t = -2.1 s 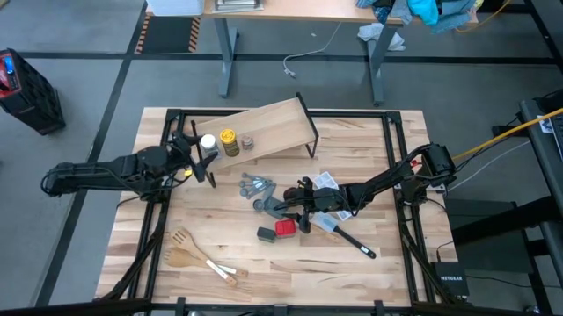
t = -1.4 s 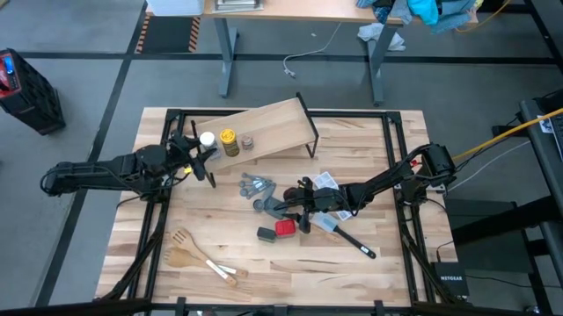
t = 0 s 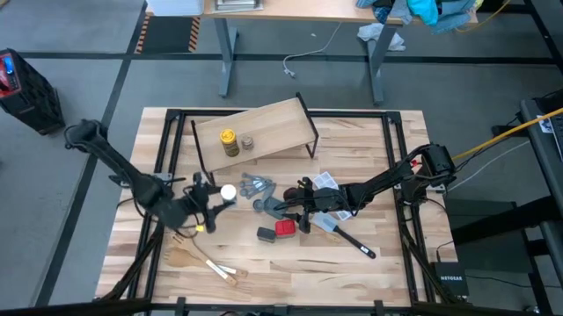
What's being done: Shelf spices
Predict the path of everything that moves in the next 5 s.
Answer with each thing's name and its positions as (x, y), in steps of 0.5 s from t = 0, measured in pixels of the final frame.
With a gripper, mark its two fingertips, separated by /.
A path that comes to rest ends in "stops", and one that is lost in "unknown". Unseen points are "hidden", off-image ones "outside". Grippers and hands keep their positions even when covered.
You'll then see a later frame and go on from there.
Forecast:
white-lidded spice jar: (230, 195) (242, 211) (247, 215) stops
robot's left gripper: (230, 190)/(233, 201) (242, 208)/(247, 219) (246, 211)/(252, 221) (245, 205)/(254, 218) (244, 202)/(255, 222) (235, 190)/(245, 214) (226, 186)/(234, 213) (221, 178)/(232, 202) (194, 134)/(215, 154) (199, 143)/(213, 162) (208, 140)/(223, 158)
robot's right gripper: (282, 214)/(285, 198) (282, 214)/(285, 198) (282, 214)/(285, 198) (282, 214)/(285, 198) (282, 214)/(285, 198) (282, 214)/(285, 198) (282, 214)/(284, 198) (272, 213)/(272, 195) (269, 182)/(271, 164) stops

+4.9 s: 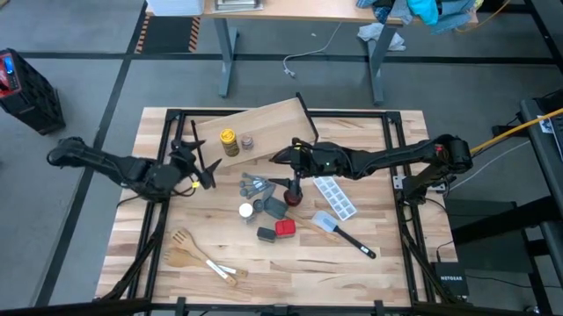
yellow-lidded spice jar: (230, 143) (230, 143) (230, 143) (228, 141) (222, 142) (205, 157) (216, 191) (226, 221) (238, 235) (243, 234) (248, 233)
robot's left gripper: (205, 141)/(221, 158) (219, 133)/(233, 150) (228, 129)/(242, 147) (231, 134)/(238, 143) (226, 135)/(231, 143) (213, 152)/(217, 160) (224, 187)/(225, 196) (235, 217)/(236, 227) (246, 233)/(247, 242) (255, 229)/(257, 237) (254, 226)/(258, 238)
robot's right gripper: (269, 179)/(270, 160) (269, 181)/(269, 163) (269, 183)/(269, 165) (269, 183)/(269, 165) (269, 183)/(269, 164) (283, 176)/(282, 165) (293, 170)/(293, 170) (293, 170)/(293, 170) (292, 173)/(292, 173) (292, 176)/(292, 176) (292, 178)/(292, 178)

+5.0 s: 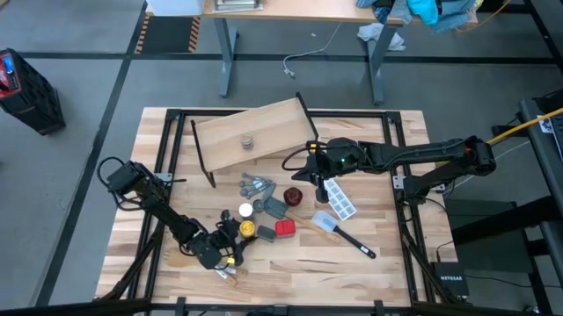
robot's left gripper: (254, 226)/(258, 238) (255, 226)/(261, 243) (255, 220)/(260, 240) (250, 209)/(256, 230) (239, 197)/(250, 216) (233, 200)/(244, 218) (233, 201)/(244, 219) (230, 195)/(242, 212) (231, 160)/(246, 173) (224, 139)/(237, 151) (220, 140)/(230, 152)
robot's right gripper: (292, 178)/(292, 178) (292, 178)/(292, 178) (292, 178)/(292, 177) (287, 178)/(287, 170) (267, 168)/(270, 155) (259, 156)/(263, 144) (248, 149)/(251, 137) (248, 143)/(252, 132) (248, 146)/(252, 135) (252, 150)/(255, 139) (250, 147)/(252, 135)

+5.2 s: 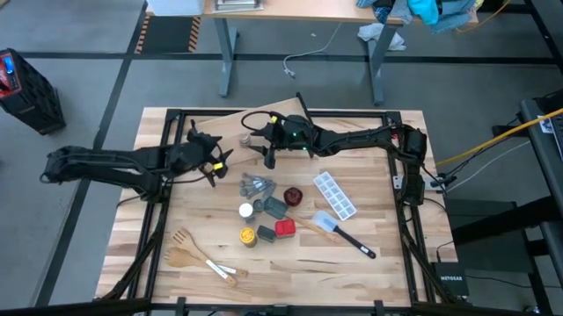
small clear spice jar: (245, 141) (245, 140) (245, 139) (245, 139) (245, 139) (243, 138) (230, 139) (222, 165) (222, 198) (222, 231) (225, 242)
robot's left gripper: (221, 138)/(231, 150) (233, 134)/(243, 145) (244, 134)/(251, 146) (252, 136)/(259, 148) (251, 136)/(256, 144) (249, 132)/(254, 140) (232, 132)/(238, 140) (231, 163)/(233, 173) (227, 200)/(229, 211) (229, 232)/(232, 242) (234, 239)/(237, 248)
robot's right gripper: (249, 146)/(252, 134) (249, 141)/(252, 129) (250, 145)/(253, 134) (249, 149)/(251, 137) (249, 149)/(251, 137) (247, 146)/(249, 134) (249, 136)/(251, 124) (258, 147)/(260, 135) (261, 150)/(262, 139) (261, 153)/(262, 141) (262, 155)/(261, 143)

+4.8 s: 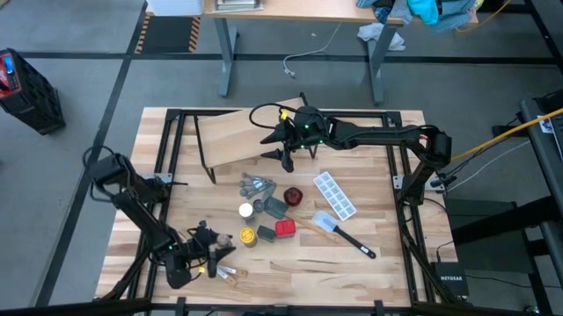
robot's left gripper: (233, 238)/(236, 247) (234, 240)/(237, 248) (237, 234)/(241, 244) (238, 235)/(243, 249) (240, 230)/(245, 246) (229, 212)/(235, 230) (228, 184)/(232, 203) (229, 172)/(233, 189) (233, 180)/(235, 196) stops
robot's right gripper: (262, 155)/(261, 143) (262, 155)/(261, 144) (262, 156)/(261, 145) (261, 156)/(261, 144) (261, 156)/(261, 144) (272, 148)/(271, 135) (284, 154)/(282, 142) (310, 160)/(306, 147) (329, 171)/(325, 158) (332, 186)/(328, 173) (341, 191)/(338, 179)

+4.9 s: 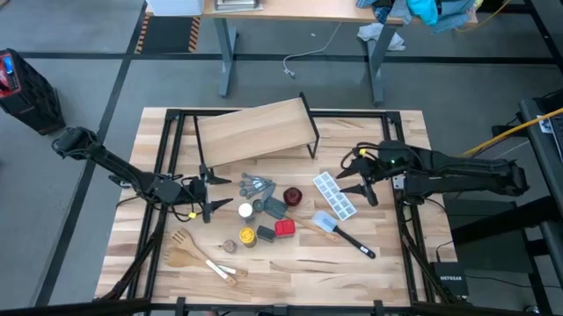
robot's left gripper: (232, 182)/(234, 198) (232, 182)/(234, 198) (232, 182)/(234, 198) (232, 182)/(234, 198) (232, 182)/(234, 198) (232, 182)/(234, 198) (232, 182)/(234, 198) (232, 182)/(234, 198) (232, 182)/(234, 198) (232, 182)/(234, 198) (225, 167)/(231, 182)
robot's right gripper: (340, 191)/(337, 179) (344, 194)/(341, 182) (341, 195)/(338, 184) (340, 190)/(338, 180) (339, 185)/(338, 175) (335, 186)/(333, 176) (326, 200)/(326, 188) (313, 217)/(312, 205) (301, 226)/(300, 214) (297, 232)/(295, 220) (297, 232)/(295, 220)

